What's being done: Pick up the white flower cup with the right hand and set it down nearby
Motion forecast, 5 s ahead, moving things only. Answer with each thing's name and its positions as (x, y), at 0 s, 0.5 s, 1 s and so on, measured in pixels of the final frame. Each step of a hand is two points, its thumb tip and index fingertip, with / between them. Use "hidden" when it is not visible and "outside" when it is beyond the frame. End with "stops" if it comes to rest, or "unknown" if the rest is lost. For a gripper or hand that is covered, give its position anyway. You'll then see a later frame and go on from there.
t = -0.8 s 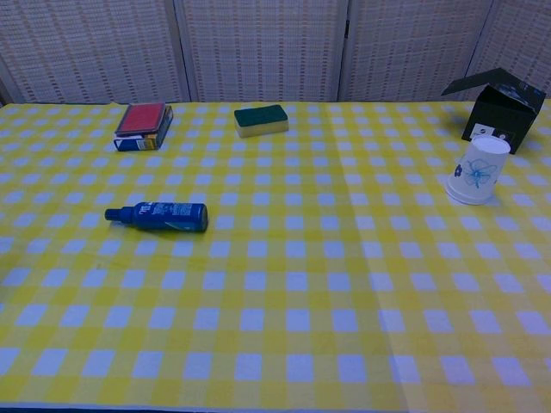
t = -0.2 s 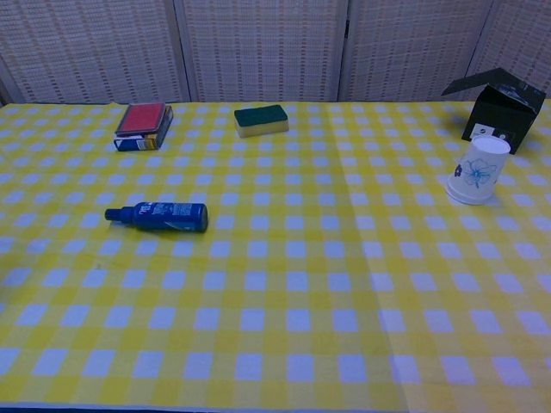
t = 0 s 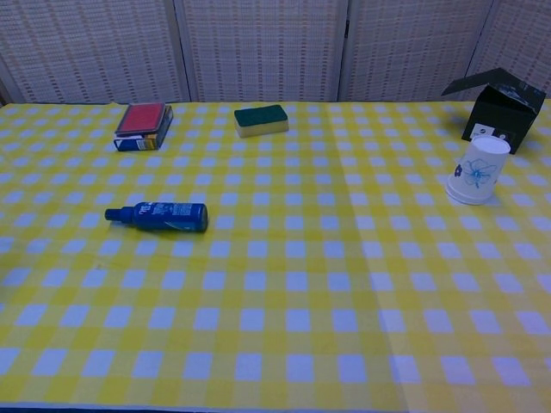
white flower paper cup: (478, 169) (478, 169) (478, 169) (478, 169) (478, 169) (478, 169) (477, 165) (474, 139) (460, 107) (435, 125) (414, 157)
right robot hand: outside outside (532, 143)/(502, 94) (518, 155)/(490, 111) (503, 162)/(476, 132) (496, 162)/(475, 137) (493, 157)/(475, 134) (492, 131)/(475, 107) (480, 98)/(464, 71) (451, 117)/(438, 91) (426, 149)/(415, 127)

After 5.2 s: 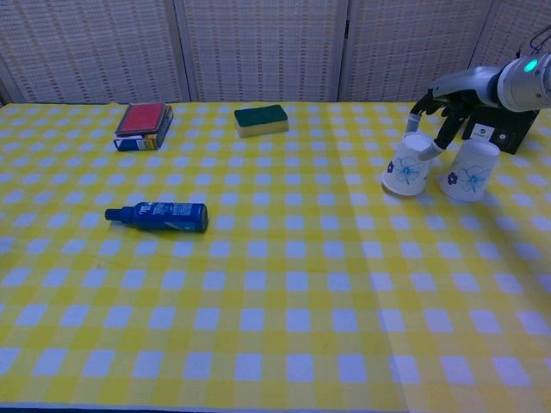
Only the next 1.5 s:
right robot hand: (420, 157)/(409, 135) (419, 164)/(405, 142) (427, 145)/(403, 92) outside

